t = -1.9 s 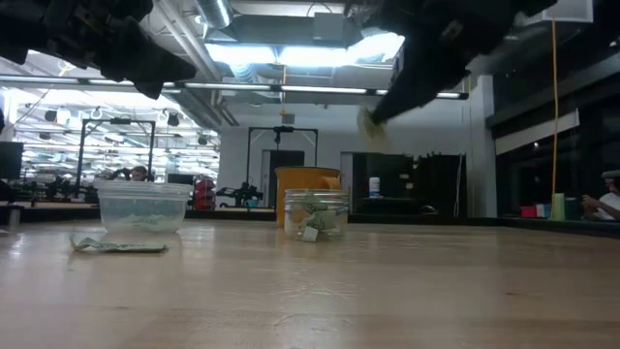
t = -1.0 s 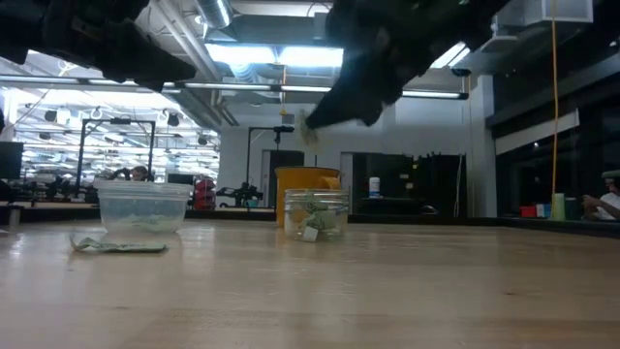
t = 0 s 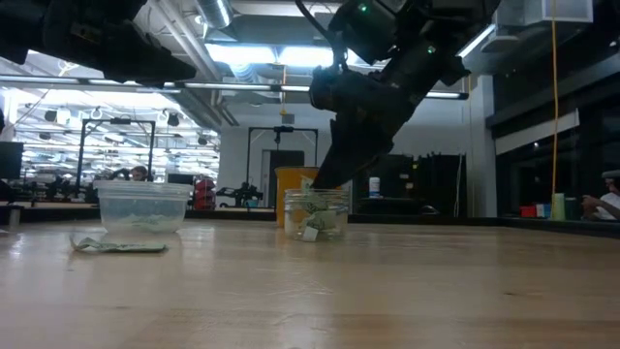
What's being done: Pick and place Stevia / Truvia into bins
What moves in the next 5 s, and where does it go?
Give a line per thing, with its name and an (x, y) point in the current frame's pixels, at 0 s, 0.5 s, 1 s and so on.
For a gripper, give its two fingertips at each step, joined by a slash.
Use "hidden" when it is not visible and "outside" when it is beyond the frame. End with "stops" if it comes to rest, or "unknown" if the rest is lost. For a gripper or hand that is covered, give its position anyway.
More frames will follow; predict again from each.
green sweetener packet: (118, 246) (118, 246) (118, 246) (118, 246) (118, 246) (118, 246) (118, 246) (119, 244) (120, 239) (121, 234) (118, 231)
robot's left gripper: (193, 72)/(193, 72) (193, 72)/(193, 72) (191, 78)/(191, 78) (186, 88)/(184, 87) (201, 77)/(193, 68) (202, 92)/(186, 78) (164, 140)/(141, 132) (113, 229)/(83, 234) (101, 245)/(73, 252) (86, 250)/(76, 252) (81, 248)/(81, 248)
robot's right gripper: (312, 192)/(313, 193) (312, 170)/(313, 173) (328, 88)/(328, 89) (359, 117)/(359, 118) (358, 116)/(358, 116) (353, 106)/(353, 106) stops

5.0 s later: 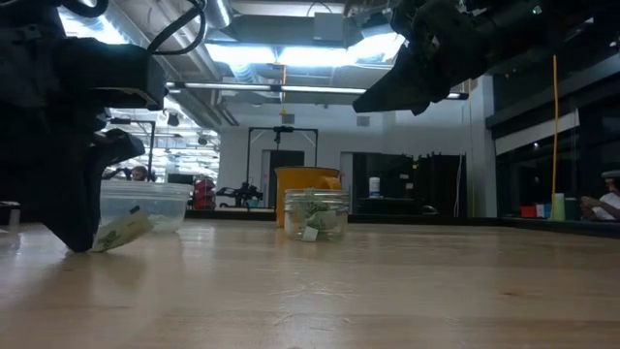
green sweetener packet: (118, 231) (124, 174) (132, 141) (147, 147) (163, 156) (158, 176) (141, 202) (147, 209) (150, 213) stops
robot's left gripper: (81, 248)/(81, 248) (107, 170)/(107, 169) (119, 148)/(119, 148) (132, 151)/(132, 151) (147, 169)/(147, 169) (143, 177)/(143, 178) (126, 197)/(126, 197) (134, 194)/(132, 196) (147, 164)/(142, 163) (59, 171)/(54, 169) (21, 169)/(18, 167)

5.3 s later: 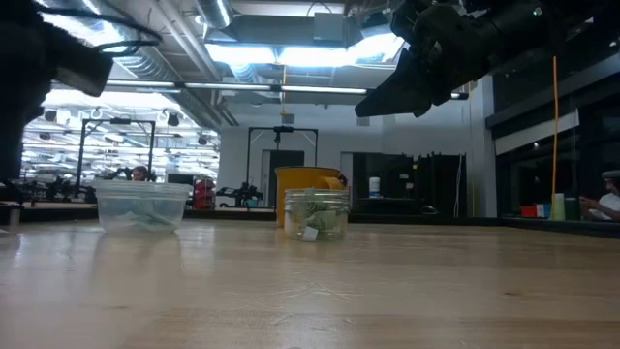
green sweetener packet: hidden hidden hidden hidden (1, 232) (1, 231) hidden (10, 195) (78, 128) (122, 112) (146, 129)
robot's left gripper: (7, 177)/(6, 175) outside outside outside outside outside outside outside (91, 124)/(90, 124) (139, 92)/(138, 92) (156, 129)/(156, 129)

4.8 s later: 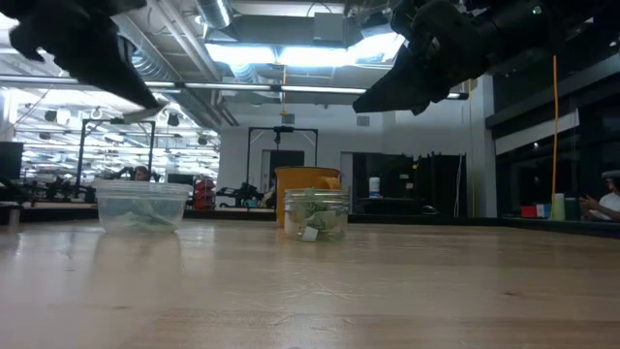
green sweetener packet: (143, 112) (151, 154) (158, 195) (158, 195) (157, 195) (154, 201) (150, 207) (148, 211) stops
robot's left gripper: (155, 106)/(155, 106) (163, 163)/(163, 163) (161, 190)/(161, 190) (162, 188)/(162, 189) (159, 184)/(159, 184) (151, 189)/(150, 189) (157, 185)/(148, 190) (160, 157)/(151, 158) (162, 117)/(162, 117) (154, 88)/(154, 88) (156, 96)/(156, 96)
robot's right gripper: (353, 107)/(353, 108) (353, 107)/(353, 108) (353, 107)/(353, 108) (353, 107)/(353, 108) (353, 107)/(353, 108) (353, 107)/(353, 108) (353, 107)/(353, 108) (353, 107)/(353, 108) (368, 90)/(368, 90) (362, 89)/(362, 89) (351, 79)/(351, 79)

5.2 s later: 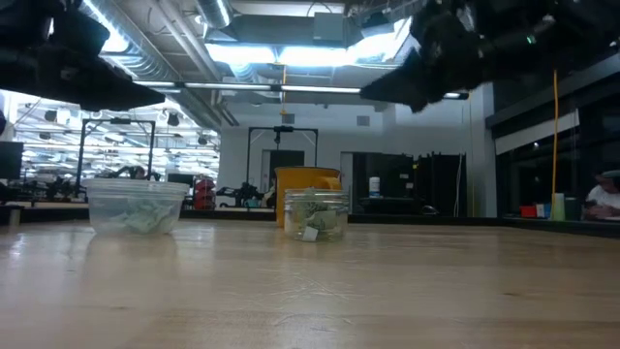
robot's left gripper: (161, 99)/(161, 99) (165, 86)/(165, 86) (170, 91)/(170, 91) (171, 100)/(171, 100) stops
robot's right gripper: (359, 91)/(359, 91) (379, 94)/(379, 94) (379, 97)/(379, 97) (404, 97)/(404, 97) (445, 92)/(445, 92) (463, 89)/(463, 89) (463, 84)/(463, 84) (465, 98)/(465, 98) (466, 97)/(465, 99) (481, 110)/(480, 111) (520, 85)/(517, 87)

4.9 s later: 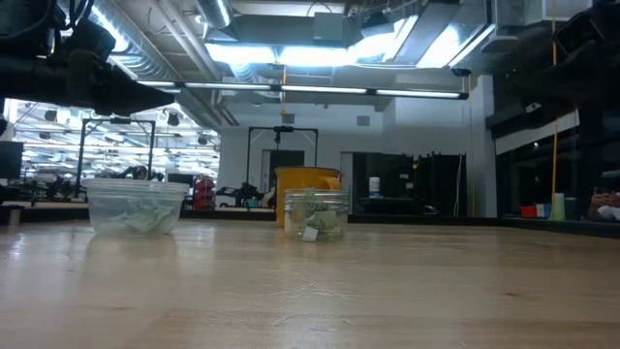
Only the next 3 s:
robot's right gripper: (519, 86)/(516, 88) (521, 73)/(517, 75) stops

